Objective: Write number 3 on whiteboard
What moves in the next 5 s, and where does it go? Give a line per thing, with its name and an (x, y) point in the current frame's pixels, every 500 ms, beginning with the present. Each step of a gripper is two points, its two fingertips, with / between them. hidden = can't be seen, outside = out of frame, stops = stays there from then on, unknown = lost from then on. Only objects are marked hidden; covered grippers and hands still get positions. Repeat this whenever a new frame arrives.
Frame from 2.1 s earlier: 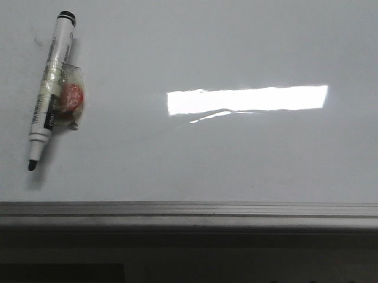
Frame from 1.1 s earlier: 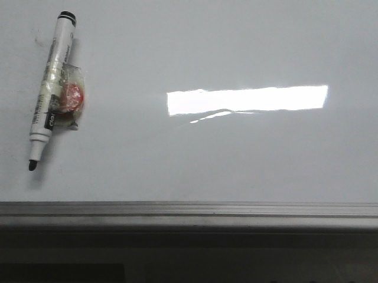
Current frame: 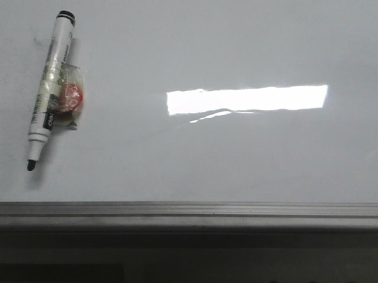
white marker with taped red magnet: (53, 91) (53, 91) (53, 91) (53, 91) (56, 90) (78, 90) (109, 90) (139, 94) (145, 99) (141, 87) (145, 30)
left gripper: outside outside outside (35, 109)/(34, 97) (65, 118)/(58, 108) (91, 130)/(80, 119) (102, 140)/(91, 124) (115, 153)/(108, 128) (121, 159)/(114, 131) (122, 139)/(103, 96) (83, 76)/(51, 32)
right gripper: outside outside outside outside outside outside outside (184, 115)/(207, 112) (126, 97)/(169, 93) (128, 72)/(159, 72) outside

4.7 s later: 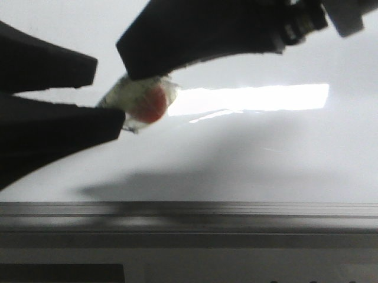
white marker with taped red magnet: (139, 77) (149, 0) (172, 10) (194, 20) (205, 31) (165, 47) (117, 51) (98, 48) (68, 71) (39, 97) (39, 100)
left gripper: (122, 124)/(95, 71) (57, 45)/(23, 6) (57, 47)/(23, 8) (56, 50)/(23, 10) (57, 53)/(24, 12) (63, 57)/(31, 14) (84, 96)/(54, 55) (96, 116)/(68, 84) (74, 124)/(55, 106) (53, 127)/(43, 120) (57, 110)/(47, 102)
right gripper: (124, 62)/(157, 62) outside outside outside (203, 6)/(225, 5) (157, 17)/(186, 19) (105, 20)/(141, 23) (81, 17)/(123, 20) outside outside outside

